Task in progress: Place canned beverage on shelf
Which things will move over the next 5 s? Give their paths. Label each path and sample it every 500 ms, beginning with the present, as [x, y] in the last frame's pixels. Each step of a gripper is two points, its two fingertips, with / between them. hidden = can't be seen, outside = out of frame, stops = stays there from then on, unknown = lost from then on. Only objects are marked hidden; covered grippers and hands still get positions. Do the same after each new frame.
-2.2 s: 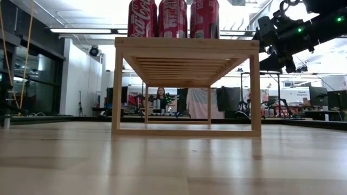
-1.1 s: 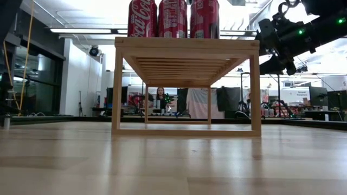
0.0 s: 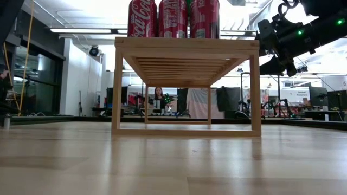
green soda can: [185, 4] [184, 13] [183, 22] [182, 27] [182, 31] stops
robot's left gripper: outside [195, 15]/[200, 6] [193, 20]/[199, 10] [193, 20]/[199, 10] [195, 29]/[203, 20] [195, 29]/[203, 19] [192, 13]/[202, 2] outside outside [99, 14]/outside [98, 14]/outside
robot's right gripper: [237, 60]/[249, 72] [237, 60]/[249, 72] [237, 60]/[249, 72] [237, 60]/[249, 72] [237, 60]/[249, 72] [237, 60]/[249, 72] [237, 61]/[249, 73] [237, 61]/[250, 72] [236, 56]/[248, 68] outside/[242, 11] outside

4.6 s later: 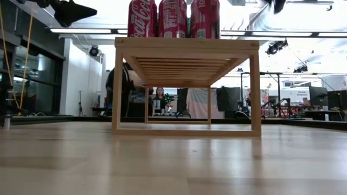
robot's left gripper: [98, 12]/outside [98, 15]/outside [96, 17]/outside [97, 14]/outside [97, 14]/outside [99, 2]/outside [104, 4]/outside [107, 11]/outside [99, 12]/outside [92, 28]/[67, 5] [93, 31]/[70, 8]
robot's right gripper: outside outside outside outside outside outside outside outside outside outside [281, 32]/[281, 32]

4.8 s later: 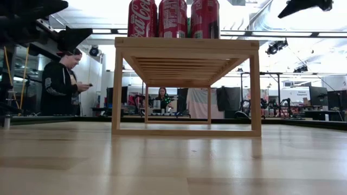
robot's right gripper: [277, 15]/[277, 15] [273, 43]/[273, 43] [261, 31]/[261, 31] [260, 64]/[260, 64] [262, 81]/[262, 81] [266, 46]/[266, 46] [266, 49]/[266, 49] stops

